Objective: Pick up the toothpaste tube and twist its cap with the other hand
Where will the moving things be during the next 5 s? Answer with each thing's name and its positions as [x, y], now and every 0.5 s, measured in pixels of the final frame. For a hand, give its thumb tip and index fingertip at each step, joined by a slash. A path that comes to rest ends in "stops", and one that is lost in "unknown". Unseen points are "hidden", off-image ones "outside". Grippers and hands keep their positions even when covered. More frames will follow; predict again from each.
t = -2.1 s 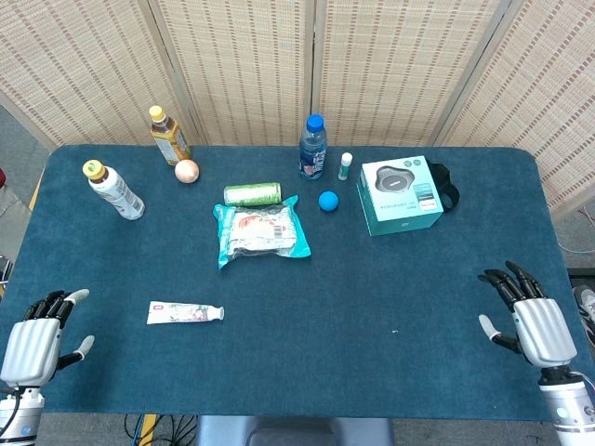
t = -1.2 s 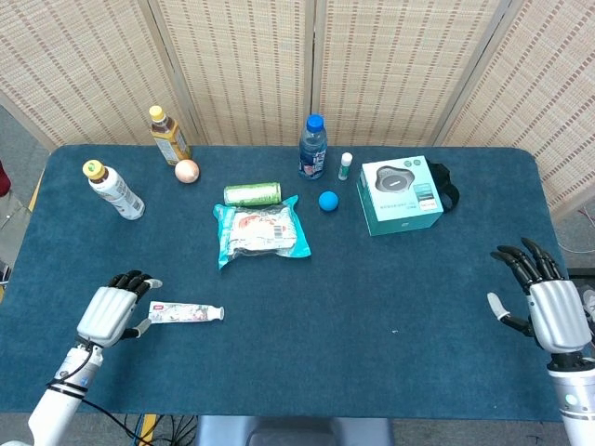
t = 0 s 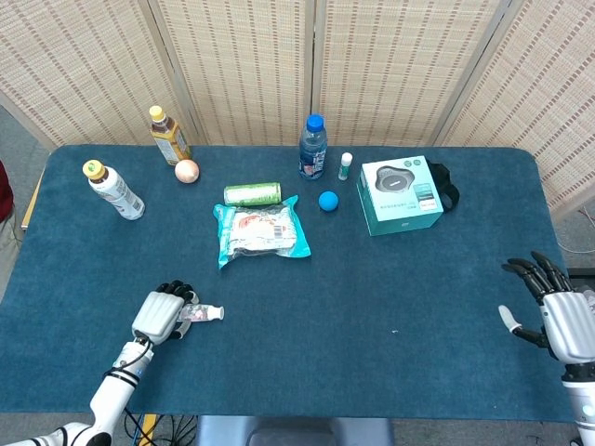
white floral toothpaste tube: [184, 313] [182, 316] [182, 316] [181, 312] [186, 303] [203, 293] [229, 298] [240, 303] [244, 306] stops
left robot hand: [189, 321]/[196, 302] [186, 325]/[194, 304] [189, 327]/[197, 305] [187, 320]/[192, 303] [190, 309]/[196, 295] [207, 300]/[215, 285] [233, 306]/[242, 290] [245, 310]/[254, 293] [251, 313]/[260, 296] stops
right robot hand: [501, 308]/[503, 267] [501, 309]/[502, 268] [504, 311]/[506, 270] [500, 312]/[502, 271] [466, 311]/[461, 273] [388, 310]/[372, 280] [317, 317]/[294, 297] [295, 315]/[271, 297] [282, 315]/[261, 299] [277, 313]/[261, 298] [275, 309]/[259, 295]

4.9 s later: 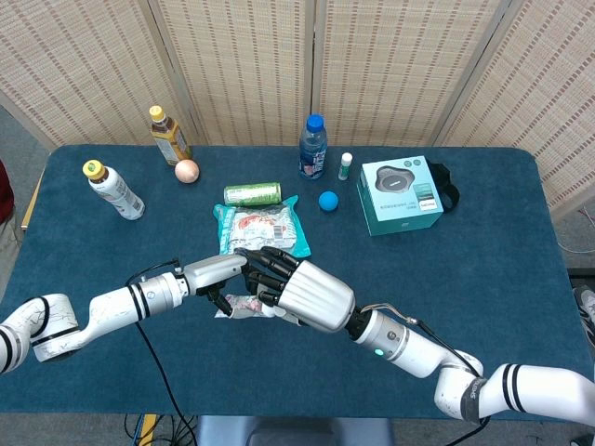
white floral toothpaste tube: [246, 307] [244, 305] [243, 303] [241, 297] [241, 291] [238, 284] [234, 280] [217, 284] [211, 287] stops
left robot hand: [253, 313]/[261, 296] [251, 310]/[259, 293] [249, 305]/[255, 287] [248, 299]/[254, 280] [247, 294]/[253, 274] [243, 288]/[249, 268] [237, 283]/[242, 264] [221, 288]/[227, 273] [202, 290]/[219, 266] [168, 278]/[184, 240] [102, 300]/[105, 257]
right robot hand: [275, 310]/[259, 296] [274, 304]/[260, 290] [274, 295]/[261, 281] [276, 289]/[264, 274] [280, 284]/[269, 269] [286, 281]/[275, 267] [294, 279]/[284, 265] [331, 273]/[325, 258] [366, 268]/[363, 252] [416, 271]/[409, 247] [466, 292]/[459, 259]

